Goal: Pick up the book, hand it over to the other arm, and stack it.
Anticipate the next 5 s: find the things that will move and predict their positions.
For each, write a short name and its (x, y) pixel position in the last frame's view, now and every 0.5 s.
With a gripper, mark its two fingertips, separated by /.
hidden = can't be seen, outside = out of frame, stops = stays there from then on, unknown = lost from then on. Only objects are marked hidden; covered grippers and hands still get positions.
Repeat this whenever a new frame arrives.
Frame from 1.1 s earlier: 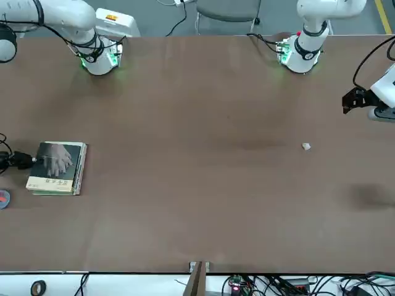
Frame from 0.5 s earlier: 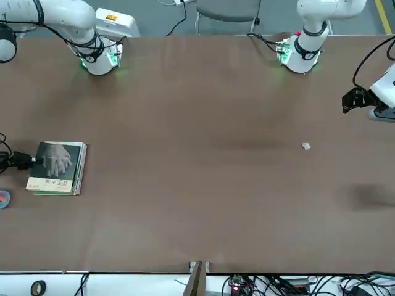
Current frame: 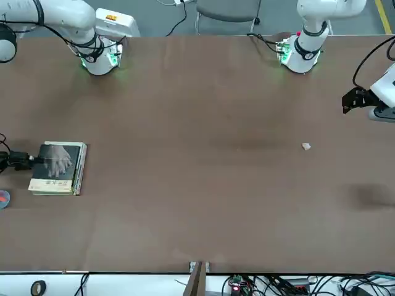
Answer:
left gripper: (43, 160)/(43, 163) (36, 157)/(36, 165) (28, 157)/(27, 164) (20, 157)/(18, 164) (12, 157)/(9, 164) (12, 158)/(10, 164) (11, 160)/(11, 164) (24, 155)/(23, 160) (39, 139)/(37, 144) (28, 120)/(26, 125) (18, 111)/(14, 117)
right gripper: (344, 113)/(343, 100) (344, 113)/(343, 100) (346, 112)/(345, 99) (349, 112)/(347, 99) (351, 112)/(349, 98) (352, 112)/(350, 98) (353, 113)/(352, 98) (356, 109)/(355, 95) (366, 102)/(365, 87) stops

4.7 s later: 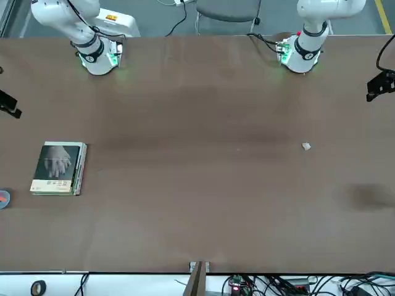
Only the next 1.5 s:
left gripper: (22, 112)/(19, 118) (15, 111)/(12, 117) (24, 119)/(22, 124) (27, 119)/(25, 125)

